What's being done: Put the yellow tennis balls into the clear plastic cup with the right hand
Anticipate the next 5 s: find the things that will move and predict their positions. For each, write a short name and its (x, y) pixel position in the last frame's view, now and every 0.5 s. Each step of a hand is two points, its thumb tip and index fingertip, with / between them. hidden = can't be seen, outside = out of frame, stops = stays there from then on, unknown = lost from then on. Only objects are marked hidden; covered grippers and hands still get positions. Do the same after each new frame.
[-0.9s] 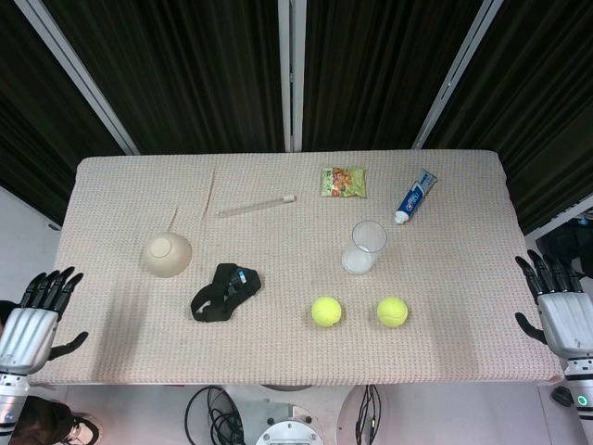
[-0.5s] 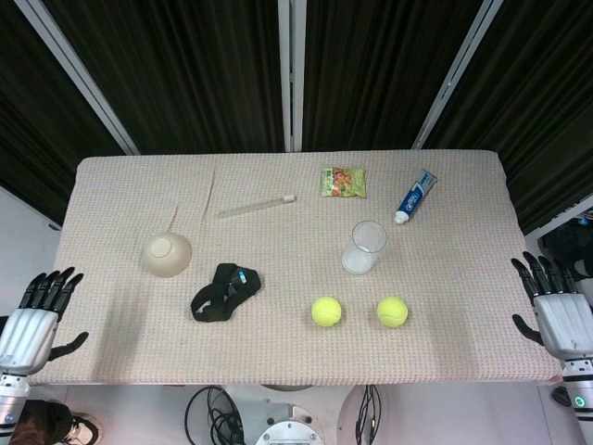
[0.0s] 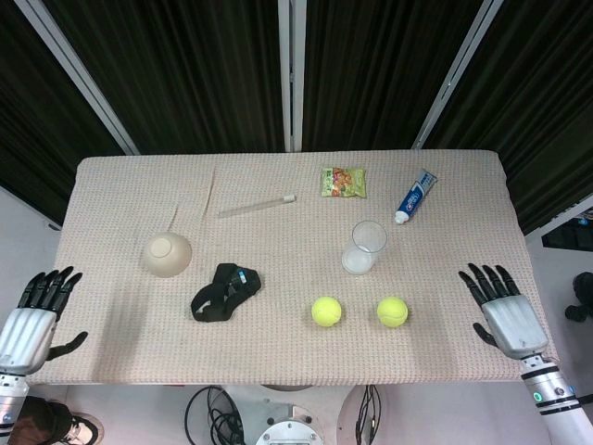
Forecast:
yellow tennis ball: (392, 311) (392, 311) (392, 311) (394, 304) (393, 261) (377, 236) (366, 248) (359, 255) stops
left robot hand: (86, 333)/(82, 273) (84, 333)/(79, 273) (82, 333)/(76, 273) (82, 332)/(73, 272) (82, 333)/(74, 273) (80, 333)/(71, 272) (79, 332)/(70, 272) (78, 332)/(68, 271) (76, 332)/(66, 271) (74, 329)/(63, 269) (72, 327)/(59, 267)
right robot hand: (474, 324)/(460, 273) (418, 332)/(392, 286) (397, 328)/(372, 286) (392, 318)/(377, 294) (388, 276)/(376, 248) (375, 251)/(360, 220) (368, 262)/(347, 215) (357, 285)/(328, 231) (351, 324)/(312, 279) (340, 336)/(305, 292) (335, 332)/(315, 307)

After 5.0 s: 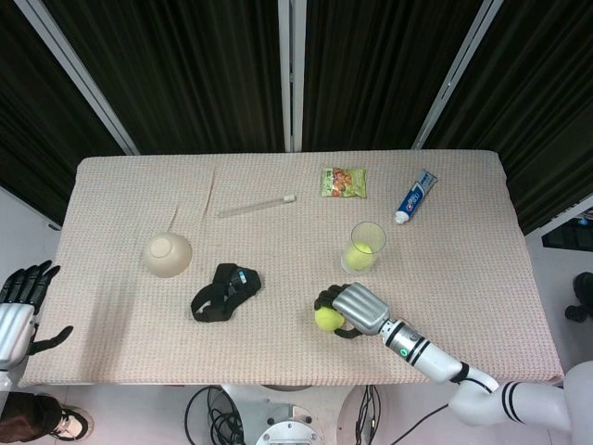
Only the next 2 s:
yellow tennis ball: (329, 316) (324, 299) (368, 243) (369, 235) (365, 243)
right robot hand: (335, 332)/(315, 307) (330, 315)/(311, 289) (369, 260)/(358, 230) (376, 253)/(363, 202) (421, 267)/(413, 209)

